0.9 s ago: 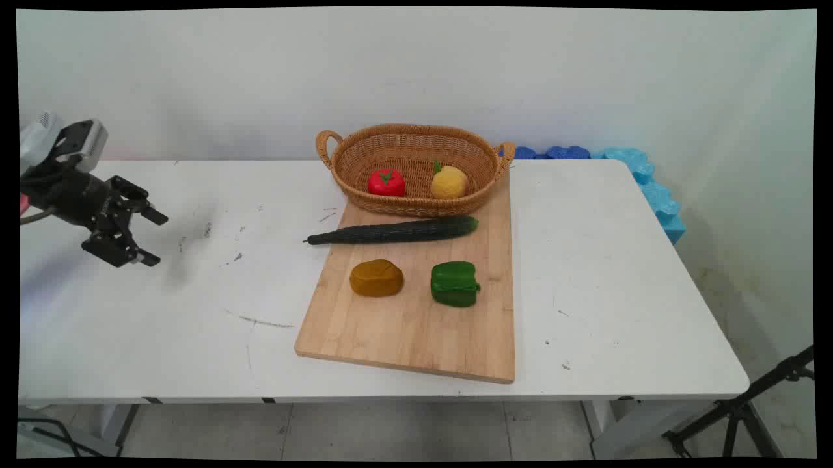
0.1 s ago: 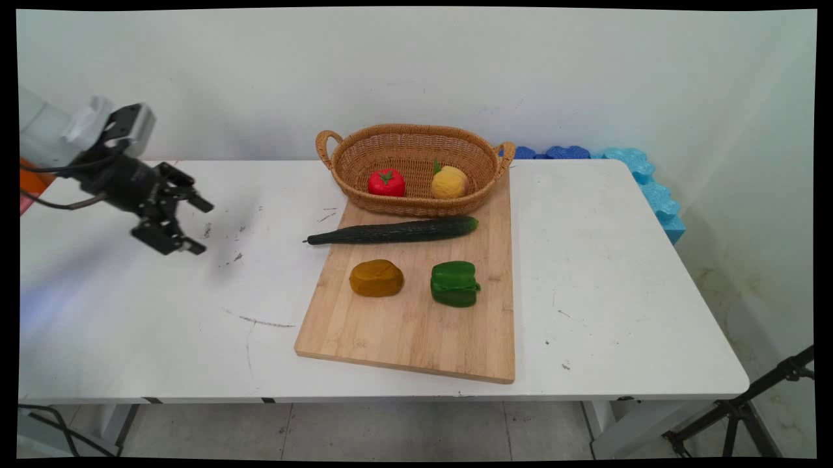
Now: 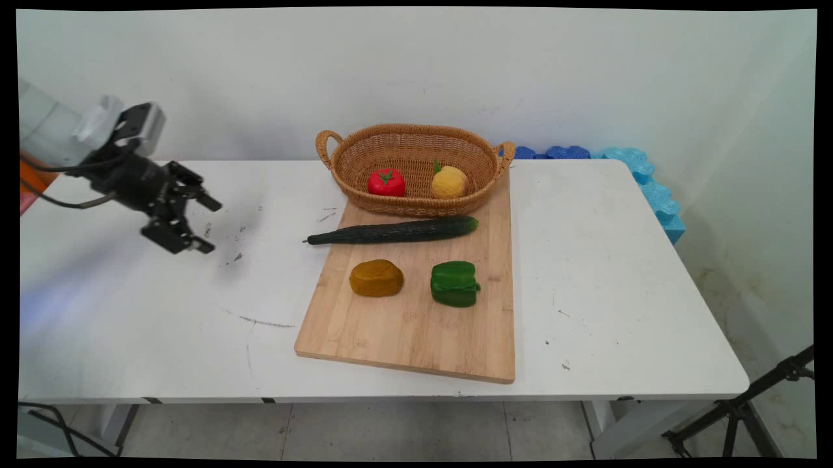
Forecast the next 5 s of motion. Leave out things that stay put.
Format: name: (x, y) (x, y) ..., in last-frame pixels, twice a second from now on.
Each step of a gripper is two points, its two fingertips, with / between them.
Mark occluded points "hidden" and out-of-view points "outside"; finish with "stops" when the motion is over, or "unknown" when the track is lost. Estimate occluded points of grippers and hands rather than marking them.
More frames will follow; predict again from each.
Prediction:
long dark green cucumber: (396, 231) (396, 231) (396, 231) (396, 231) (396, 231) (396, 231) (399, 233) (404, 228) (412, 198) (416, 158) (413, 141)
black robot gripper: (220, 207)/(212, 248) (281, 205)/(276, 246) (325, 207)/(324, 248) (348, 211)/(348, 251) (358, 218)/(359, 248) (365, 226)/(367, 243) (368, 225)/(369, 242) (372, 219)/(371, 236) (378, 190)/(378, 207) (384, 151)/(383, 169) (383, 132)/(379, 149)

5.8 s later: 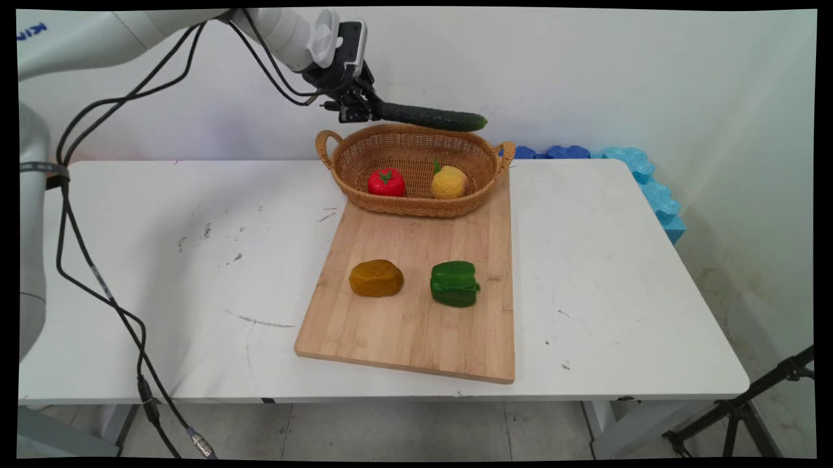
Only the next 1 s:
long dark green cucumber: (409, 114) (408, 134) (407, 151)
black robot gripper: (381, 103)/(374, 117) (383, 107)/(370, 128) (384, 110)/(367, 138)

